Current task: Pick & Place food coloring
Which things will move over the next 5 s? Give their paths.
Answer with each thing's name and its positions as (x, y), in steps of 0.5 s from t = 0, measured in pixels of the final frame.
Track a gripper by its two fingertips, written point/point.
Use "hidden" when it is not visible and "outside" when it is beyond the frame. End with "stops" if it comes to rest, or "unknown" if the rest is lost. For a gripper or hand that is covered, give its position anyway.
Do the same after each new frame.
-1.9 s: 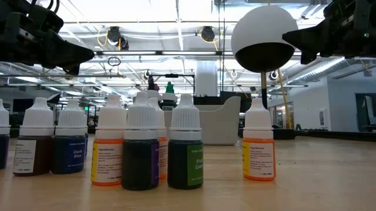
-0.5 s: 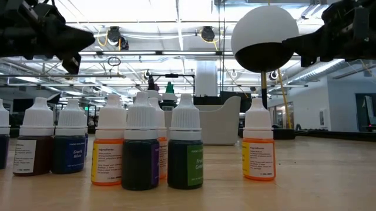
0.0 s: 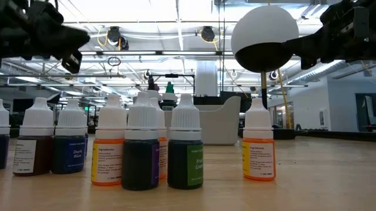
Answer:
robot's left gripper: (90, 37)/(87, 34) (91, 54)/(89, 51) (91, 54)/(89, 51) (91, 54)/(89, 51) (92, 51)/(90, 48) (90, 25)/(87, 22) (93, 21)/(90, 16) outside outside outside outside
robot's right gripper: (285, 57)/(285, 57) (285, 57)/(285, 57) (285, 57)/(285, 57) (285, 56)/(285, 56) (285, 61)/(285, 61) (284, 63)/(284, 63) (284, 64)/(284, 64) stops

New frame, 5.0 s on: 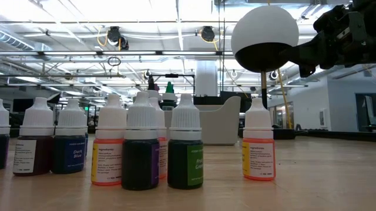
red food coloring bottle: hidden hidden hidden hidden hidden (162, 1) (202, 55) (210, 91) hidden hidden hidden
robot's left gripper: outside outside outside outside outside outside (213, 53)/(213, 52) (212, 95)/(211, 96) (217, 97)/(216, 98) (223, 111)/(223, 112) (224, 119)/(224, 121)

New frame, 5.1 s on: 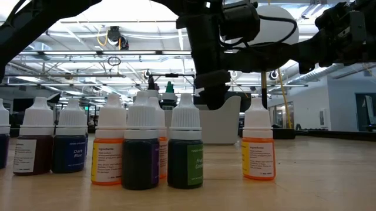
robot's left gripper: (223, 120)/(223, 121) (223, 119)/(224, 121) (214, 72)/(215, 72) outside (100, 43)/(100, 43) (98, 29)/(98, 29) (84, 18)/(84, 18) (80, 36)/(80, 35) (77, 52)/(74, 51) (79, 63)/(78, 63) (83, 59)/(81, 58)

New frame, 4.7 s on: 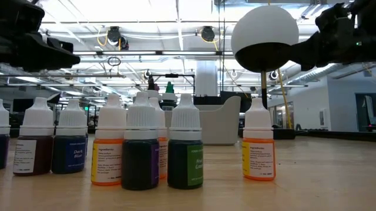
robot's left gripper: (80, 58)/(77, 58) (92, 48)/(91, 48) (110, 57)/(109, 56) (92, 80)/(84, 75) (100, 95)/(79, 89) (94, 119)/(67, 116) (99, 120)/(72, 116) (98, 125)/(70, 122) (102, 124)/(75, 123) (104, 124)/(81, 124) (96, 137)/(70, 140)
robot's right gripper: (280, 64)/(280, 64) (279, 67)/(279, 67) (279, 65)/(279, 65) (279, 71)/(279, 71) stops

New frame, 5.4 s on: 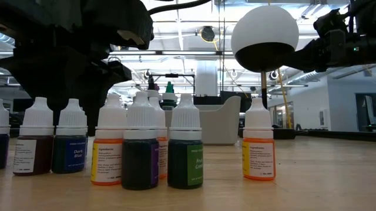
blue food coloring bottle: (77, 135) hidden (102, 2) (82, 45) (94, 55) (160, 46) (205, 79) (204, 103) hidden hidden hidden
robot's left gripper: (94, 137)/(72, 139) (79, 128)/(67, 128) outside (81, 45)/(74, 41) (94, 50)/(89, 45) (172, 40)/(170, 38) (212, 86)/(212, 87) (210, 109)/(210, 109) (209, 125)/(208, 126) (208, 132)/(207, 133) (209, 113)/(209, 116)

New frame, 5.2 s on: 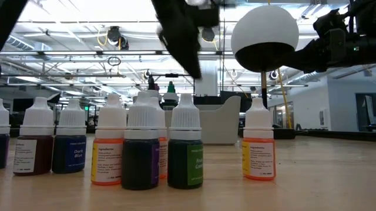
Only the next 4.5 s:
robot's left gripper: (201, 81)/(199, 81) outside (96, 20)/(96, 19) (96, 38)/(96, 37) (91, 32)/(90, 31) (92, 49)/(91, 48) (96, 48)/(94, 47) (96, 49)/(94, 47) (96, 49)/(93, 48) (95, 53)/(93, 51)
robot's right gripper: (279, 73)/(279, 73) (279, 73)/(279, 73) (279, 73)/(279, 73) (279, 70)/(279, 70) (279, 72)/(279, 72) (279, 73)/(279, 73) (279, 72)/(279, 72) (280, 68)/(280, 68) (272, 27)/(272, 27) (232, 6)/(232, 6)

